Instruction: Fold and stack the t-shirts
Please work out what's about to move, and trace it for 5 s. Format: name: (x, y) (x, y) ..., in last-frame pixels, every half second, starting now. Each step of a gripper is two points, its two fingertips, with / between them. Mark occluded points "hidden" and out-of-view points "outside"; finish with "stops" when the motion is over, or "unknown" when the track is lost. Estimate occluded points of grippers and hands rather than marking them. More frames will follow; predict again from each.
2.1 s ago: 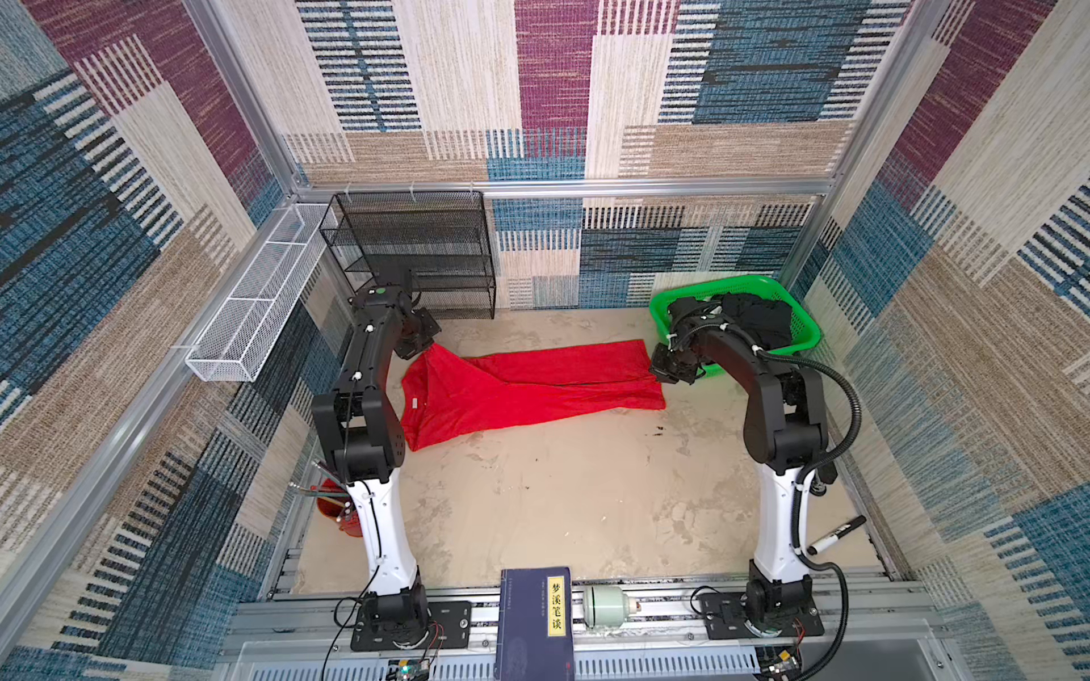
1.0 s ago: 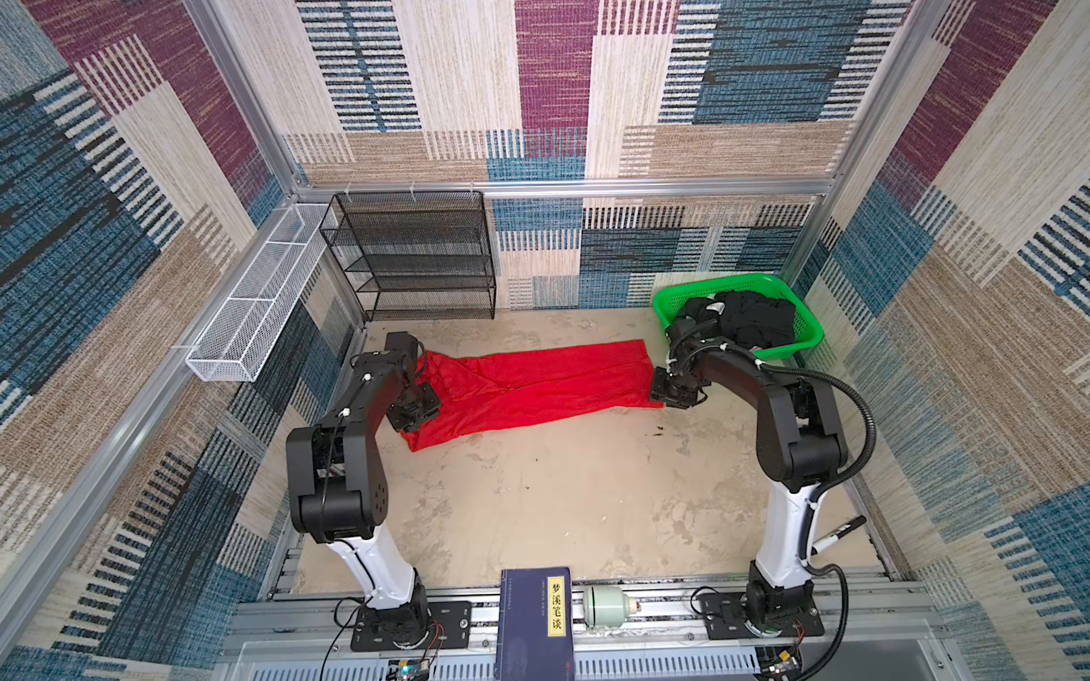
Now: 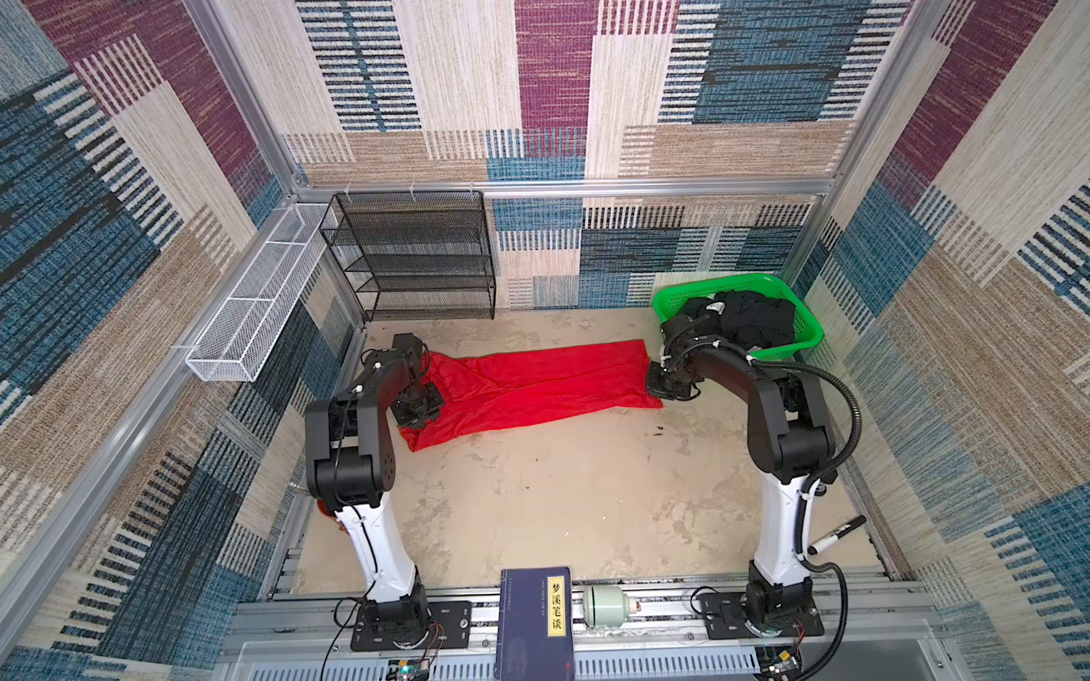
red t-shirt: (525, 388) (525, 388) (530, 412) (536, 436) (536, 436) (536, 436) (536, 436) (536, 436) (536, 436) (543, 438) (573, 436)
left gripper: (426, 422)/(416, 429) (419, 426)/(409, 432) (417, 456)/(407, 463) (414, 478)/(402, 487) (436, 463)/(422, 473) (454, 445)/(439, 456) (465, 414)/(448, 427) (491, 389)/(474, 402) (497, 394)/(480, 406) (475, 425)/(457, 437) (506, 391)/(487, 399)
right gripper: (647, 386)/(656, 397) (647, 385)/(656, 393) (666, 415)/(671, 424) (681, 426)/(690, 438) (653, 426)/(665, 436) (630, 427)/(645, 435) (630, 431)/(645, 439) (628, 425)/(643, 433) (619, 399)/(633, 407) (614, 403)/(629, 410) (626, 440)/(641, 447)

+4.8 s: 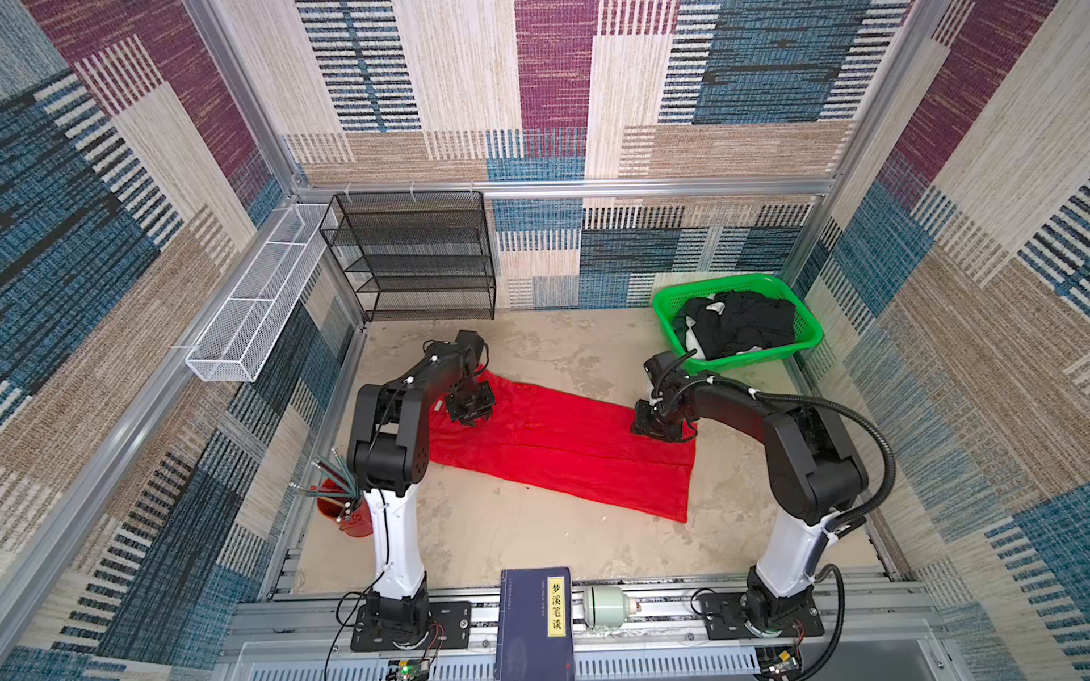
red t-shirt: (564, 444) (586, 424) (570, 428) (561, 435) (562, 438) (562, 438) (562, 438) (561, 435) (559, 426) (555, 400) (554, 385)
left gripper: (489, 414)/(470, 424) (531, 356)/(513, 363) (543, 352)/(525, 359) (543, 356)/(524, 363) (519, 474)/(507, 482) (521, 534)/(507, 545) (524, 543)/(512, 553) (523, 537)/(515, 545) (521, 516)/(516, 523) (516, 445)/(511, 452) (512, 389)/(505, 397)
right gripper: (632, 429)/(645, 436) (618, 456)/(634, 465) (578, 468)/(594, 474) (568, 469)/(584, 476) (619, 514)/(630, 524) (625, 529)/(635, 538) (624, 528)/(634, 536) (624, 519)/(632, 526) (622, 497)/(628, 504) (610, 426)/(616, 432) (596, 374)/(602, 382)

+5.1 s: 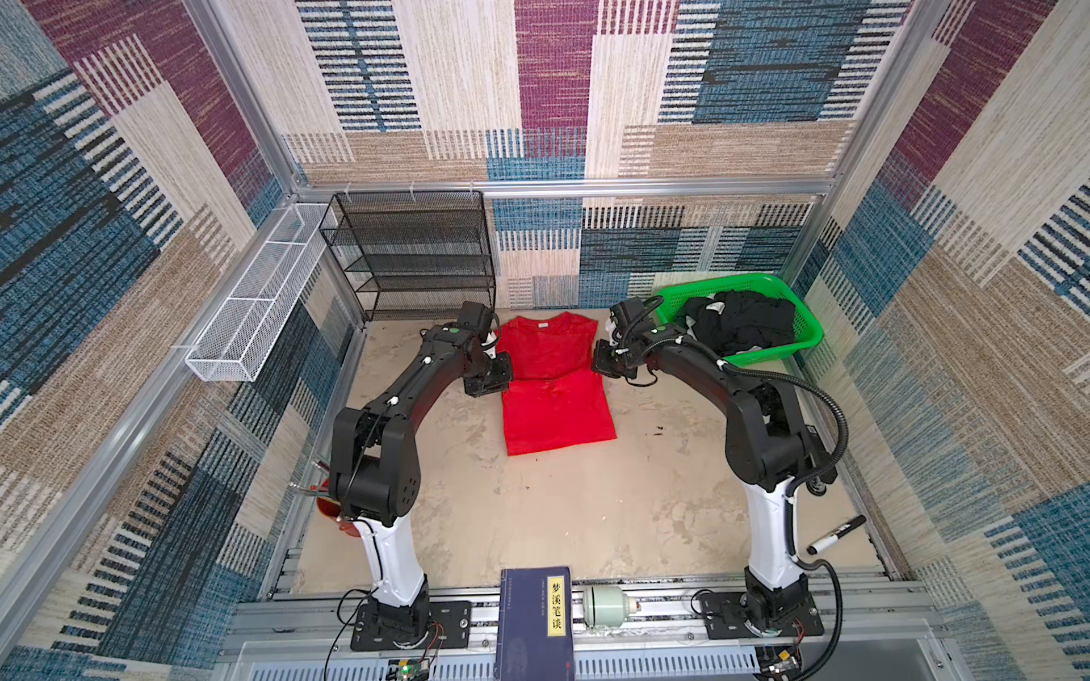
left gripper: (511, 378)/(504, 386) (525, 386)/(513, 393) (539, 393)/(523, 400) (548, 386)/(530, 393) (537, 371)/(520, 379) (521, 368)/(507, 378) (537, 387)/(522, 397) (561, 411)/(544, 420) (567, 431)/(549, 439) (546, 443)/(530, 452) (525, 455)/(511, 464)
right gripper: (593, 364)/(599, 373) (594, 391)/(603, 400) (596, 419)/(606, 427) (593, 427)/(605, 434) (590, 410)/(602, 419) (581, 370)/(593, 377) (586, 383)/(597, 390) (594, 411)/(605, 419) (601, 429)/(612, 437) (606, 432)/(617, 440) (610, 435)/(622, 442)

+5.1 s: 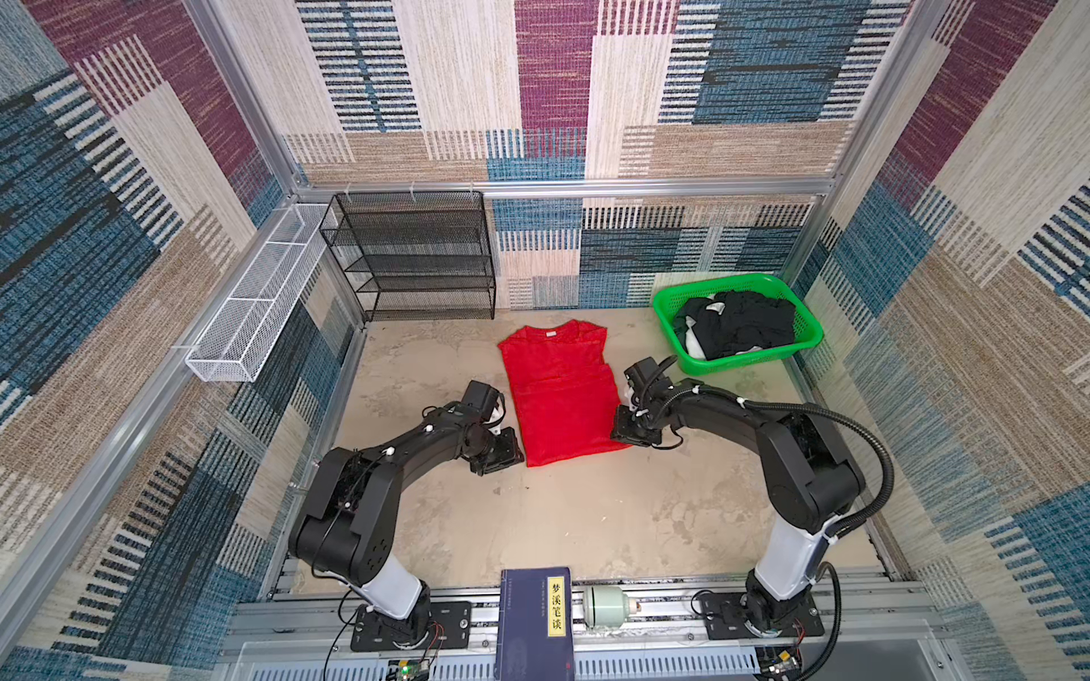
red t-shirt: (564, 393) (564, 393) (564, 393) (567, 403) (570, 428) (566, 423) (563, 409) (564, 398) (565, 387) (570, 406) (578, 444)
left gripper: (521, 458)/(508, 466) (531, 463)/(519, 472) (536, 458)/(526, 466) (528, 468)/(521, 475) (519, 477)/(513, 485) (512, 431)/(507, 439) (508, 394)/(503, 401) (511, 392)/(506, 398) (513, 389)/(508, 396) (515, 409)/(510, 415) (517, 443)/(512, 449)
right gripper: (611, 436)/(623, 443) (622, 441)/(628, 448) (623, 439)/(630, 446) (632, 444)/(639, 451) (637, 446)/(642, 453) (624, 409)/(630, 415) (619, 391)/(626, 398) (621, 386)/(628, 393) (623, 382)/(629, 388) (630, 396)/(636, 402) (641, 422)/(647, 429)

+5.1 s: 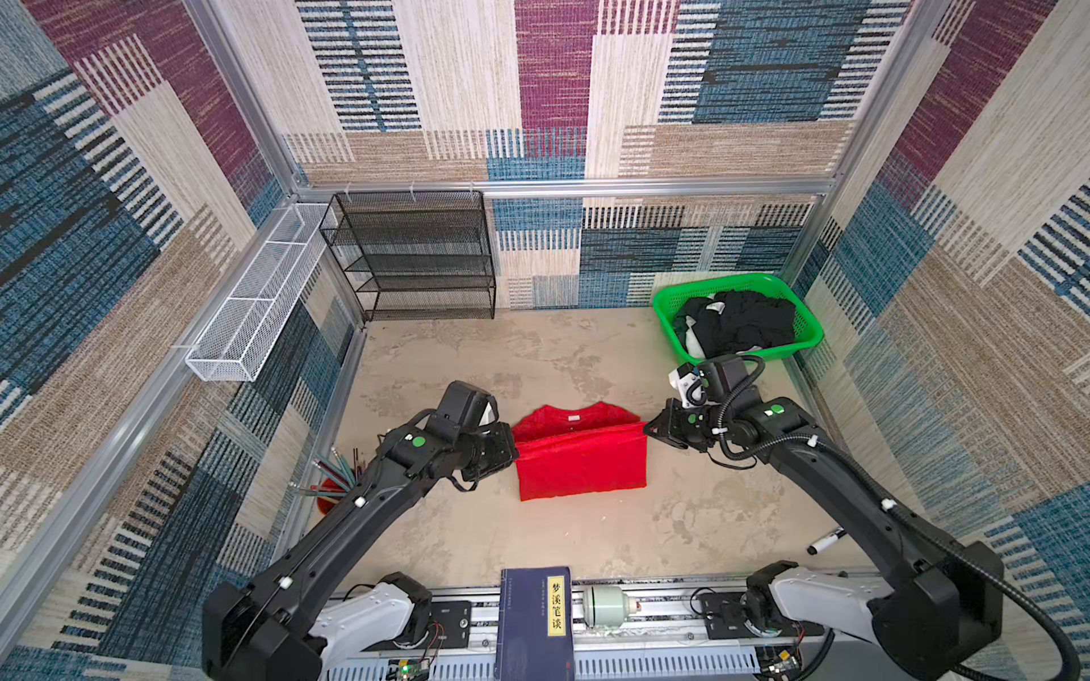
red t-shirt: (579, 451) (576, 439) (577, 424) stops
left gripper: (518, 449)/(513, 456) (529, 398)/(519, 408) (538, 371)/(521, 385) (545, 381)/(528, 393) (544, 398)/(529, 409) (561, 422)/(543, 434) (578, 434)/(560, 446) (596, 446)/(577, 458) (563, 432)/(547, 444) (542, 411)/(527, 423) (532, 396)/(518, 406)
right gripper: (644, 427)/(649, 434) (628, 401)/(636, 408) (611, 368)/(627, 378) (598, 385)/(614, 396) (597, 397)/(612, 408) (601, 420)/(617, 430) (606, 436)/(622, 446) (611, 451)/(627, 461) (614, 439)/(628, 450) (608, 413)/(622, 424) (598, 378)/(611, 387)

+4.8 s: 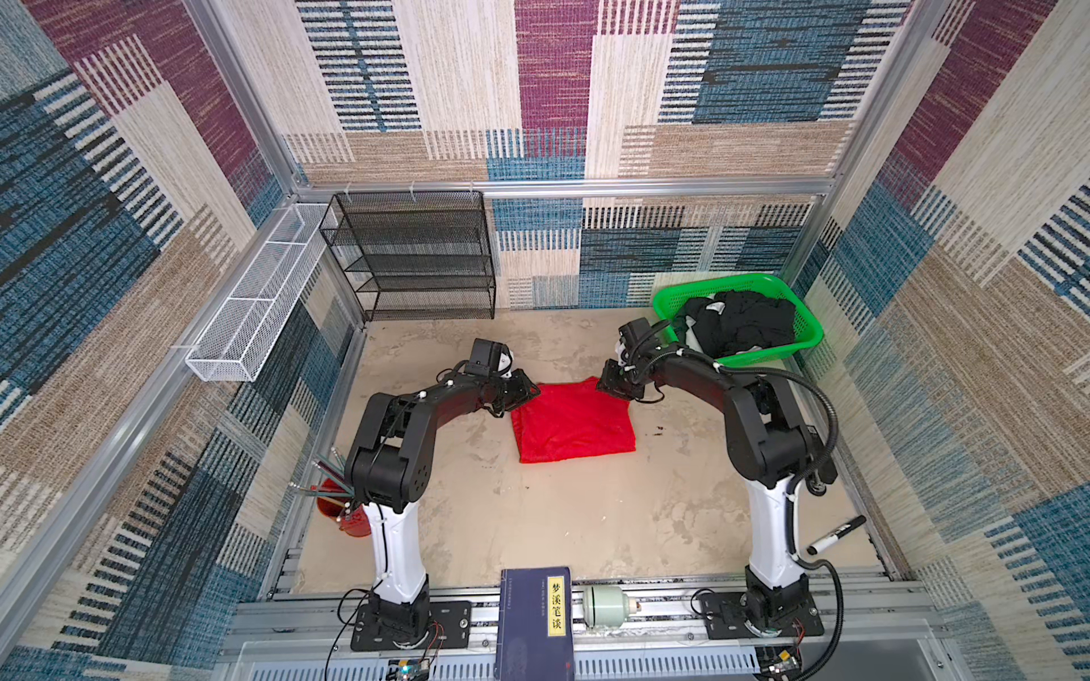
red t-shirt: (574, 421) (574, 417) (576, 416) (577, 412) (521, 375) (467, 375) (459, 379) (451, 382) (443, 386) stops
left gripper: (540, 392)/(525, 403) (519, 402)/(509, 410) (530, 410)/(518, 420) (535, 409)/(523, 417) (487, 352)/(479, 361) (427, 356)/(421, 371) (430, 365)/(418, 381) (432, 375)/(416, 390) (434, 385)/(414, 400) (481, 443)/(480, 469) (465, 458)/(463, 487)
right gripper: (598, 385)/(611, 395) (598, 368)/(611, 376) (603, 390)/(617, 399) (594, 398)/(610, 409) (538, 380)/(555, 393) (531, 385)/(552, 393) (543, 389)/(564, 398) (555, 393)/(576, 403) (567, 397)/(588, 409) (669, 429)/(674, 459) (702, 427)/(693, 463)

